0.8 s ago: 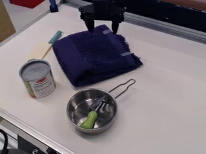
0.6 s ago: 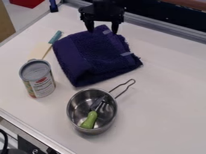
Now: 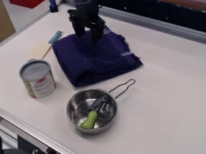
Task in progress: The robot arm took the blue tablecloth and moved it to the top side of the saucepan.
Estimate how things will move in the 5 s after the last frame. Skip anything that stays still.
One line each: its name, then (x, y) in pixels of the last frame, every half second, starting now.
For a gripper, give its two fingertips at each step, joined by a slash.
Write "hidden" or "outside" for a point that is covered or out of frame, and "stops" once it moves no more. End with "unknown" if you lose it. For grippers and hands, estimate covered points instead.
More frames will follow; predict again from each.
dark blue folded cloth: (95, 56) (95, 56) (95, 57) (101, 54) (109, 49) (120, 53) (129, 56) (138, 57) (145, 59) (149, 61) (150, 62)
black robot gripper: (80, 38)/(95, 44) (83, 47)/(88, 51) (87, 56)/(91, 58) (96, 52)/(100, 52) (106, 47)/(110, 46) (117, 50)/(121, 49) (128, 54)/(132, 52) (136, 55)/(141, 54) (144, 58)/(148, 56) (148, 60)/(153, 58) (148, 60)/(154, 59)

